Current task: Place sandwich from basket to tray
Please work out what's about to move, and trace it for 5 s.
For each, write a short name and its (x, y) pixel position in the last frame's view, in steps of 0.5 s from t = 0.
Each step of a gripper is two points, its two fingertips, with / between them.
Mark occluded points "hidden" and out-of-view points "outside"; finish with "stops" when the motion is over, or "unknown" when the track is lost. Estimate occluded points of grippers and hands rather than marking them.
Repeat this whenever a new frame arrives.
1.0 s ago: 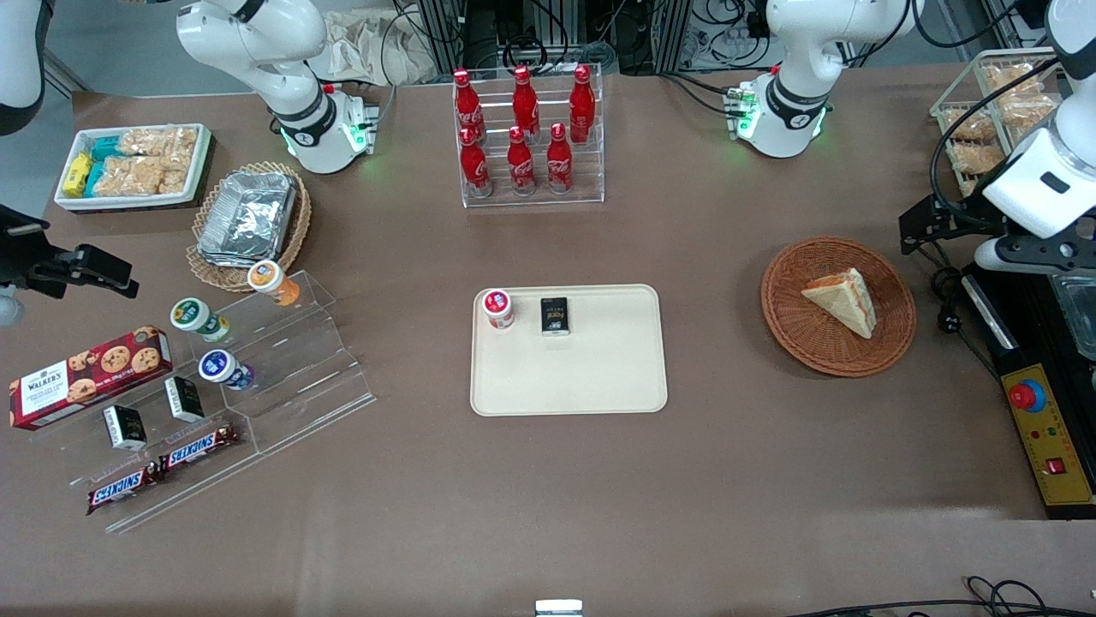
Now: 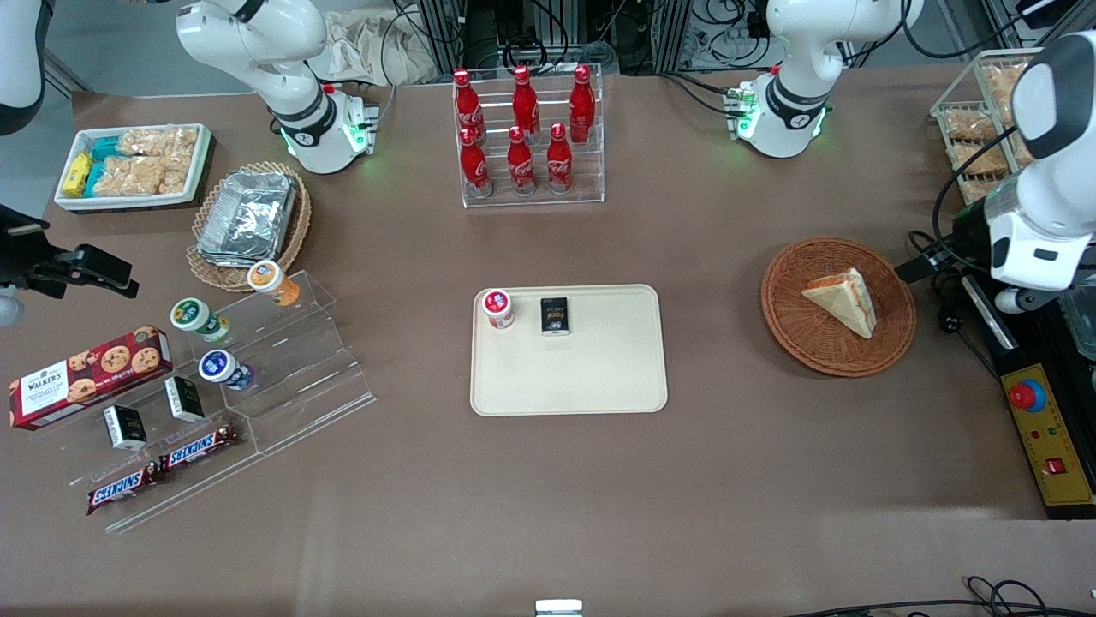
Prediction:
triangular sandwich: (843, 300) (843, 300) (843, 300) (843, 300) (843, 300) (843, 300) (867, 297) (904, 286) (819, 297) (722, 322) (662, 349)
gripper: (902, 274)/(951, 244) (863, 293)/(897, 260) (847, 294)/(875, 260) (845, 302)/(868, 267) (832, 306)/(854, 273) (835, 302)/(844, 287) (853, 293)/(860, 284) (894, 276)/(907, 268) (820, 269)/(836, 265) (718, 290)/(733, 289) (649, 329)/(662, 328)

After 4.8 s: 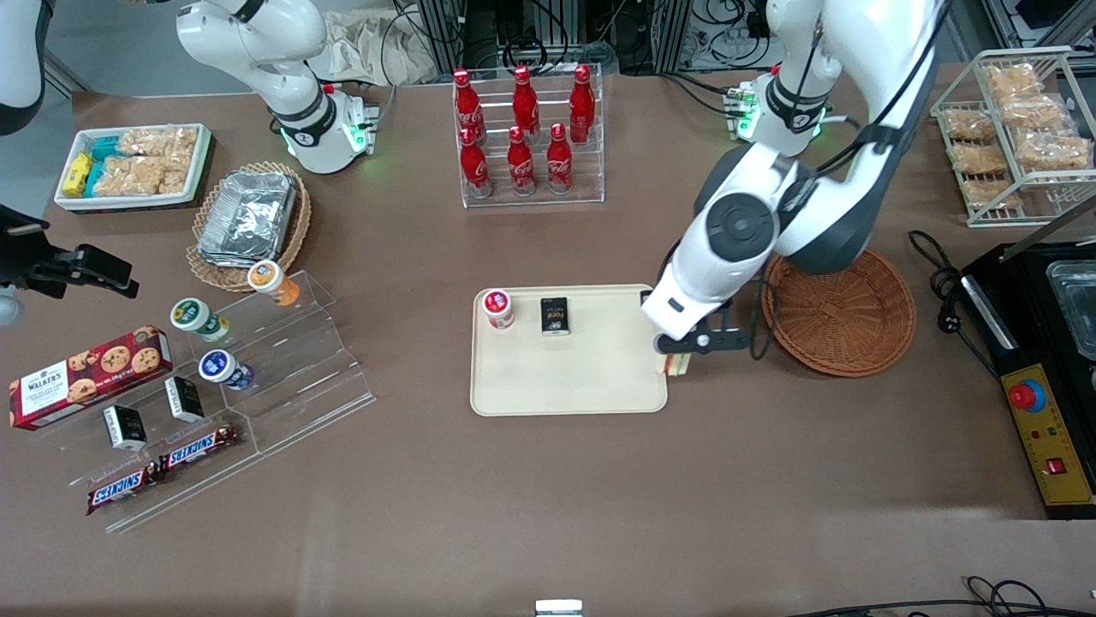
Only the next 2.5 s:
triangular sandwich: (676, 343) (642, 358) stops
gripper: (668, 314)/(682, 313) (635, 339)/(647, 338) (633, 343)/(645, 342) (621, 352)/(659, 347) (653, 356)/(703, 340) (776, 321)/(831, 299)

